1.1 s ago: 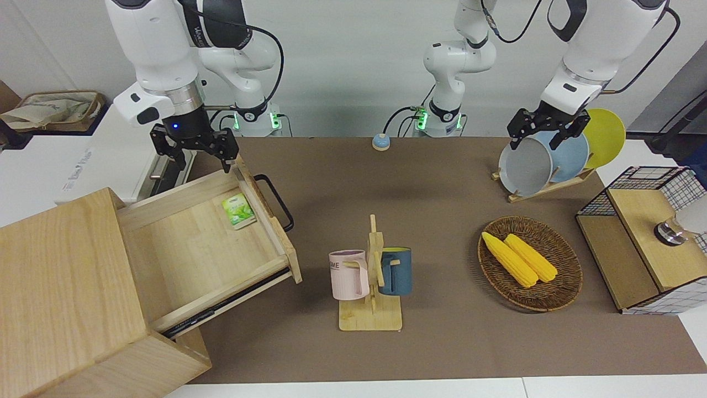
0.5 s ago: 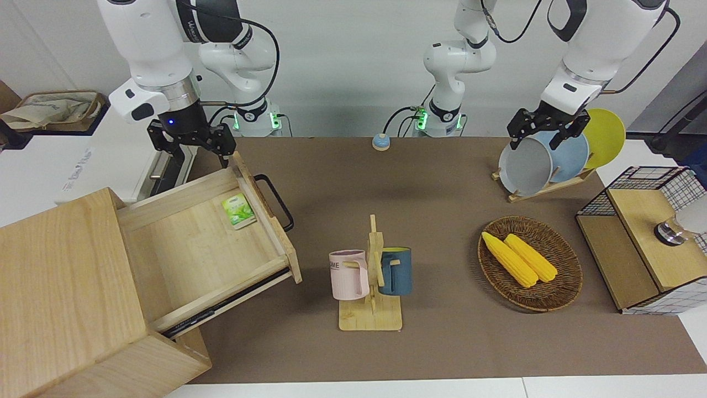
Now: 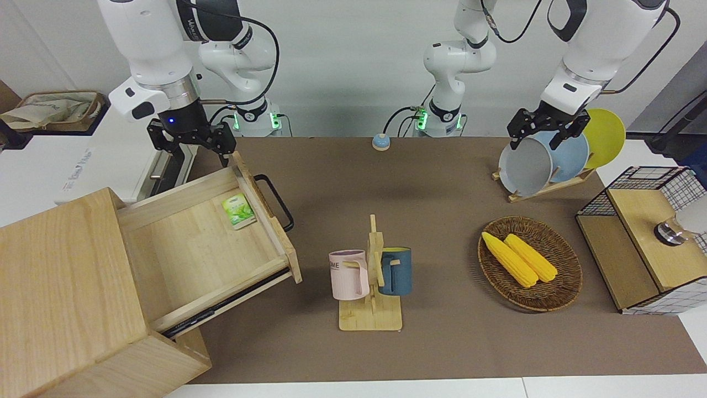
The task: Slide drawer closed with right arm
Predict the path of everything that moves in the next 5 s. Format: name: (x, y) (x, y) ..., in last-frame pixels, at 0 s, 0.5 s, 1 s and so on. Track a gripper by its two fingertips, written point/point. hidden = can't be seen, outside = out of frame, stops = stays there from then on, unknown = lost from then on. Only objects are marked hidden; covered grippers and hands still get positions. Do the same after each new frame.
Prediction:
wooden drawer with black handle: (208, 240) (208, 240) (208, 240) (208, 240) (208, 240) (208, 240) (208, 240) (208, 240) (207, 240) (199, 244) (178, 254)
small green packet: (237, 210) (237, 210) (237, 210) (237, 210) (237, 210) (237, 210) (237, 210) (237, 210) (237, 211) (230, 215) (208, 224)
robot's right gripper: (185, 162)/(226, 163) (185, 159)/(223, 161) (205, 162)/(206, 162) (225, 133)/(225, 133) (292, 134)/(293, 134) (317, 161)/(317, 161) (322, 186)/(322, 186) (314, 204)/(314, 204) (295, 217)/(296, 217) (284, 222)/(284, 222) (250, 231)/(250, 231)

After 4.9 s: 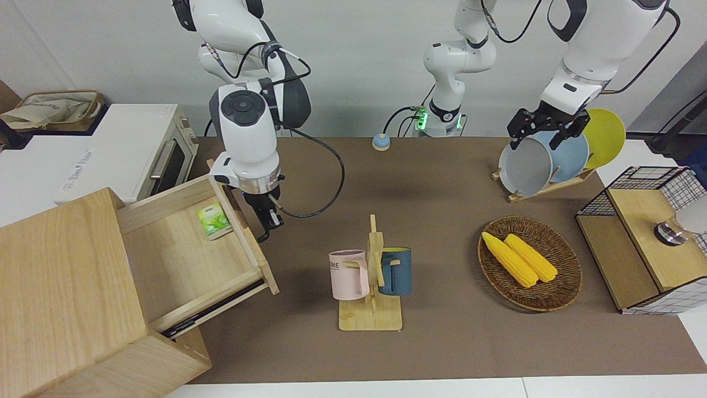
wooden drawer with black handle: (184, 251) (140, 273) (114, 286) (97, 295) (89, 299) stops
small green packet: (214, 221) (168, 242) hidden hidden hidden hidden hidden hidden hidden hidden hidden
robot's right gripper: (255, 230)/(255, 230) (220, 244)/(220, 245) (203, 259)/(203, 259) (189, 266)/(189, 266) (184, 269)/(184, 269) (183, 269)/(183, 269) (185, 269)/(185, 270) (227, 250)/(227, 250) (239, 204)/(239, 204) (234, 176)/(235, 176) (225, 172)/(241, 172)

